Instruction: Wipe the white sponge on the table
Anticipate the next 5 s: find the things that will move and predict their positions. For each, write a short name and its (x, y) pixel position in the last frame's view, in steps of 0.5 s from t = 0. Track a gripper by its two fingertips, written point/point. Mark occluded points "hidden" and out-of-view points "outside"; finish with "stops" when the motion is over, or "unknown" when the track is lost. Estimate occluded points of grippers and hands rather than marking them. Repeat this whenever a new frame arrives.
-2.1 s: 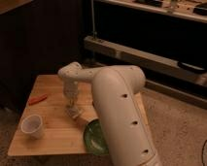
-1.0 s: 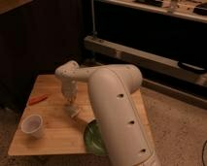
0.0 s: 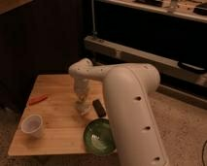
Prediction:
white sponge: (83, 108) (86, 114) (85, 116) (84, 118) (83, 120) (81, 123) (80, 124) (80, 122) (79, 119) (79, 117) (79, 115)
green bowl: (102, 137) (102, 137) (102, 138) (103, 139) (103, 141) (104, 142) stops
robot's right gripper: (81, 99)/(82, 99) (84, 104)/(85, 103) (83, 114)/(84, 113) (76, 126)/(76, 125) (74, 127)/(77, 125) (77, 120)/(78, 119) (77, 114)/(78, 114) (75, 110)/(76, 109) (76, 107)/(76, 106) (72, 105)/(72, 105) (70, 104)/(70, 104)

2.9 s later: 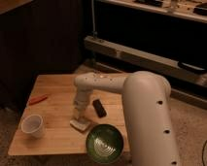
white sponge: (80, 124) (80, 122) (80, 120) (79, 117) (79, 115) (78, 113) (78, 111) (78, 108) (77, 106) (77, 104) (79, 104)
robot's right gripper: (76, 116)/(77, 115) (76, 112)/(77, 111) (75, 107)/(76, 106) (72, 106)/(72, 105) (70, 104)/(71, 104) (70, 104)/(71, 103) (73, 102)/(74, 102) (73, 100)/(74, 99) (74, 98)/(75, 98) (73, 96)/(74, 96) (76, 96)/(77, 95)

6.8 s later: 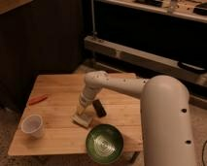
white sponge: (82, 120) (82, 118) (82, 117) (81, 115) (81, 113) (81, 111) (80, 110) (80, 109) (79, 108) (78, 108) (77, 107)
robot's right gripper: (78, 111)/(79, 110) (73, 116)/(74, 116) (70, 118)/(70, 117) (69, 111)/(70, 110) (67, 110)/(68, 109) (69, 105)/(70, 104) (74, 102)/(75, 102) (72, 101)/(72, 100) (71, 99)/(71, 99) stops

